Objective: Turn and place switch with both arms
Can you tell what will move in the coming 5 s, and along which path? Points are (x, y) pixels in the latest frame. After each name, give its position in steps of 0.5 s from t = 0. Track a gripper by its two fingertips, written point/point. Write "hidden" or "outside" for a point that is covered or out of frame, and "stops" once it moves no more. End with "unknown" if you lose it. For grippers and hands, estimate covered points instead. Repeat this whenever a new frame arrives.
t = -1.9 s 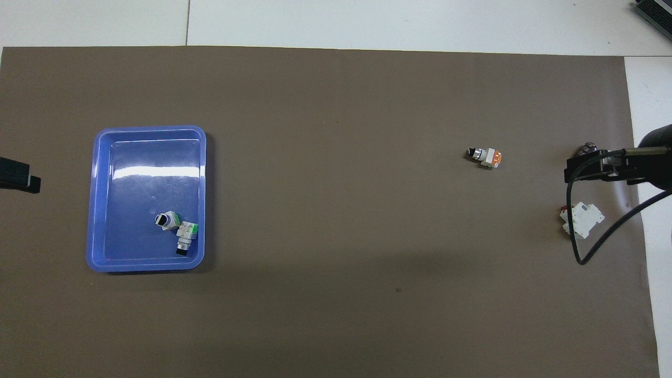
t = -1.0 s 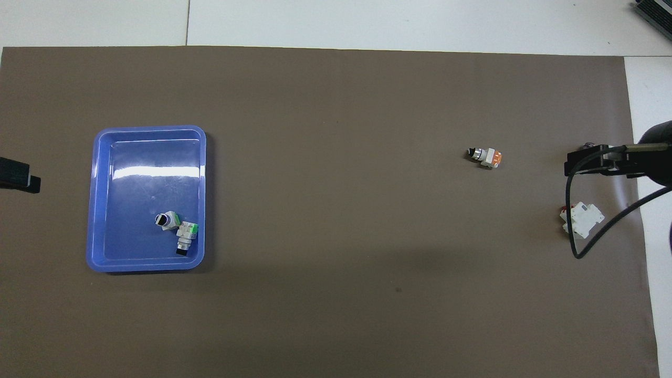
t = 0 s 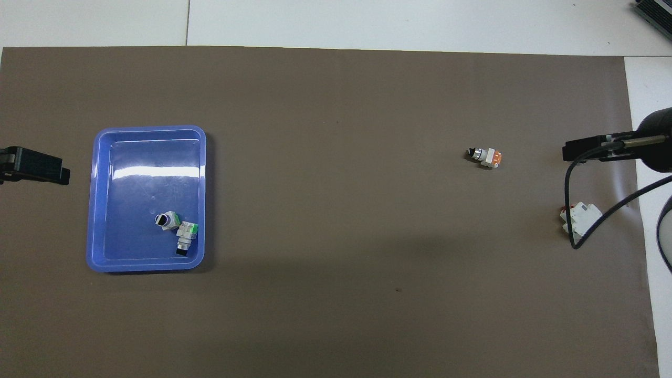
white and orange switch with black knob: (484, 156) (484, 156) (484, 156) (484, 156) (485, 155) (462, 150) (390, 154) (321, 170) (276, 187) (261, 191) (257, 192)
robot's left gripper: (62, 175)/outside (63, 179)/outside (65, 181)/(1, 180) (75, 187)/(11, 184) (79, 192)/(16, 189) (81, 191)/(18, 188) (113, 189)/(62, 189) (163, 174)/(126, 182) (190, 160)/(168, 179) (231, 167)/(213, 190) (240, 169)/(224, 192)
robot's right gripper: (625, 150)/(568, 153) (564, 121)/(519, 130) (514, 117)/(486, 141) (494, 135)/(478, 164) (488, 148)/(479, 165) (485, 150)/(479, 164) (390, 145)/(386, 163) (320, 158)/(316, 181) (282, 177)/(277, 201) (268, 180)/(262, 204) (265, 181)/(259, 205)

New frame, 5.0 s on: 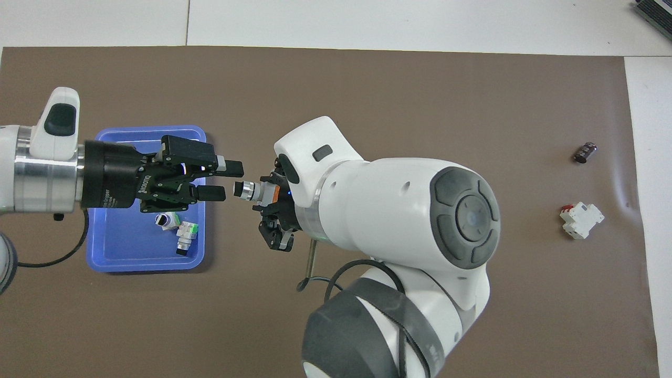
robot's left gripper: (240, 169)/(223, 192) (238, 171)/(226, 189) (237, 174)/(227, 189) (237, 171)/(228, 185) (237, 180)/(234, 183) (235, 182)/(232, 184) (232, 186)/(230, 185) (227, 187)/(225, 183) stops

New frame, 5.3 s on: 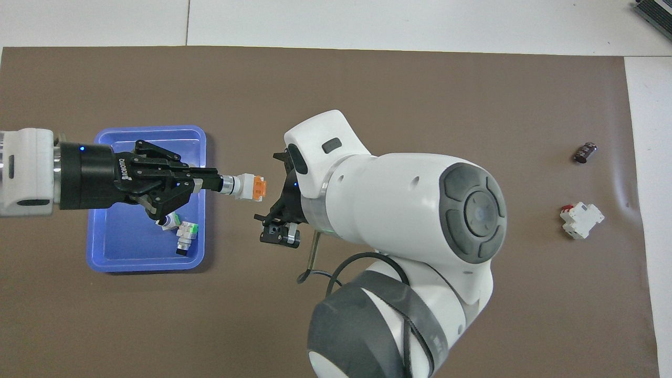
white and orange switch with black knob: (239, 186) (215, 188) (179, 188) (163, 186) (175, 193) (180, 199) stops
robot's left gripper: (216, 179)/(214, 175) (198, 183)/(195, 179) (163, 182)/(159, 179) (152, 182)/(148, 180) (164, 187)/(161, 184) (170, 197)/(160, 188) (171, 195)/(135, 175) (126, 210)/(76, 199) (75, 165)/(14, 158) (70, 148)/(7, 144) (72, 147)/(7, 141)
robot's right gripper: (277, 159)/(260, 213) (361, 104)/(334, 153) (467, 99)/(425, 131) (588, 147)/(531, 163) (658, 170)/(601, 172) (663, 171)/(606, 172) (658, 170)/(601, 172) stops

